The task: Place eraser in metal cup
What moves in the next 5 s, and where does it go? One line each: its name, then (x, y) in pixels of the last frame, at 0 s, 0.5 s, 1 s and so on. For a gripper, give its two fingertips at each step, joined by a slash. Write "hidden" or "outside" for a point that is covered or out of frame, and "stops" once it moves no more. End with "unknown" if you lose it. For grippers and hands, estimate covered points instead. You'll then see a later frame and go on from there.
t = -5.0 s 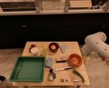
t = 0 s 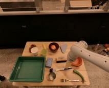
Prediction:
robot's right gripper: (67, 68)/(68, 56) (65, 68)/(67, 57) (62, 68)/(64, 57) (61, 67)/(64, 57) (62, 66)/(63, 55) (62, 65)/(61, 54) (62, 64)/(59, 54) (62, 65)/(59, 55) (62, 65)/(59, 56) (61, 63)/(60, 58) (62, 61)/(61, 59)

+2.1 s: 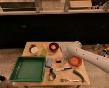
wooden board eraser: (61, 60) (62, 60) (62, 60) (62, 60) (63, 60) (63, 60) (63, 60) (62, 61) (61, 62) (60, 62) (59, 63)
robot's right gripper: (62, 66)/(63, 55) (62, 65)/(61, 54) (62, 65)/(59, 54) (62, 65)/(59, 55) (62, 65)/(60, 56) (61, 63)/(60, 58) (62, 61)/(62, 58) (63, 58)/(63, 57) (64, 58)/(64, 57) (63, 58)/(62, 57) (61, 60)/(61, 59)

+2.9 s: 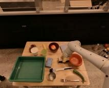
wooden board eraser: (63, 60) (62, 61) (61, 62) (60, 62) (59, 63) (58, 64) (57, 65) (56, 66) (55, 66) (54, 67) (54, 67)
robot's right gripper: (62, 61)/(61, 59) (63, 59)/(63, 58) (64, 58)/(64, 57) (63, 58)/(63, 57) (62, 60)/(61, 59) (60, 61)/(59, 60) (58, 62)/(57, 61) (56, 64)/(56, 63) (56, 66)/(55, 65) (56, 67)/(55, 66) (55, 68)/(55, 67)

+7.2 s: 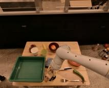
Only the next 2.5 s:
wooden board eraser: (51, 75) (51, 76) (51, 77) (51, 77) (50, 77) (50, 78)
robot's right gripper: (51, 74)/(50, 74) (51, 77)/(51, 76) (52, 77)/(50, 76) (55, 80)/(47, 73) (57, 80)/(45, 72) (57, 80)/(45, 71)

